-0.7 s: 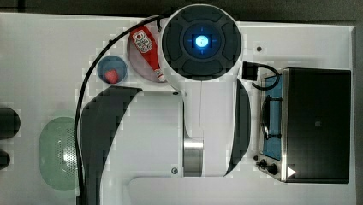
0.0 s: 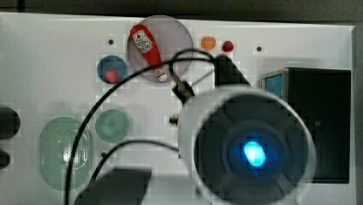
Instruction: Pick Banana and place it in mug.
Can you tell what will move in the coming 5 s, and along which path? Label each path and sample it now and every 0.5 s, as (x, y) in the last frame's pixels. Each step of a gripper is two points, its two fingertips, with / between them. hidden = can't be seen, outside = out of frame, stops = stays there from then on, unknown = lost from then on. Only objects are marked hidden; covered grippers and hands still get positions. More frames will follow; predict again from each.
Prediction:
peeled yellow toy banana: hidden (188, 121) (188, 121) (188, 121) hidden hidden hidden (197, 102) (152, 111) (119, 123) (113, 123)
gripper: (214, 133)/(187, 98) (206, 135)/(189, 111) (201, 133)/(185, 112) (198, 127)/(184, 108) (193, 132)/(184, 120) (196, 128)/(191, 120) (199, 135)/(192, 126) (202, 125)/(194, 112) (138, 133)/(129, 123) (104, 142)/(97, 131) (97, 142)/(92, 132)

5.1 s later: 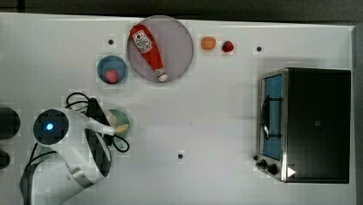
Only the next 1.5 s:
gripper: (99, 138)/(94, 129) (111, 143)/(102, 123) (107, 136)/(96, 112) (135, 132)/(122, 103)

